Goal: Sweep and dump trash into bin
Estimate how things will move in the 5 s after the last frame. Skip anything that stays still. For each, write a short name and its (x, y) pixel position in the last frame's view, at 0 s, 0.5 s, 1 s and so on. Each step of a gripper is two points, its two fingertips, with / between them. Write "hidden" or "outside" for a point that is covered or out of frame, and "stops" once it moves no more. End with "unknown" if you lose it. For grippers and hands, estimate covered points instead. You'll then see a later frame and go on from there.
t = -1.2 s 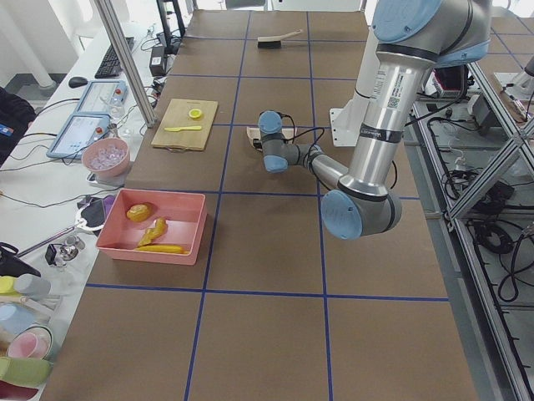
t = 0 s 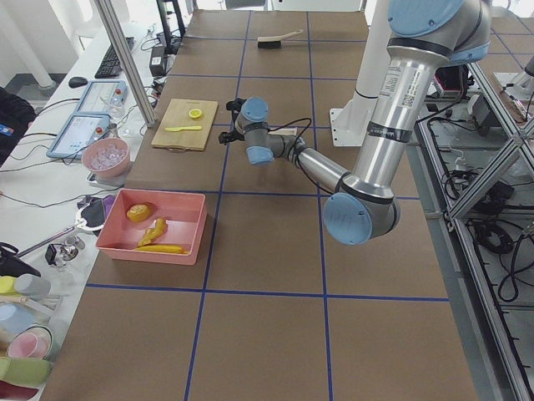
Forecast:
robot's left gripper: (219, 143)/(239, 140) (193, 159)/(212, 154) (185, 190)/(201, 177) (198, 235)/(208, 212) (230, 278)/(233, 249) (248, 304)/(250, 274) (256, 300)/(258, 270) (255, 307)/(257, 275) (247, 304)/(253, 272) stops

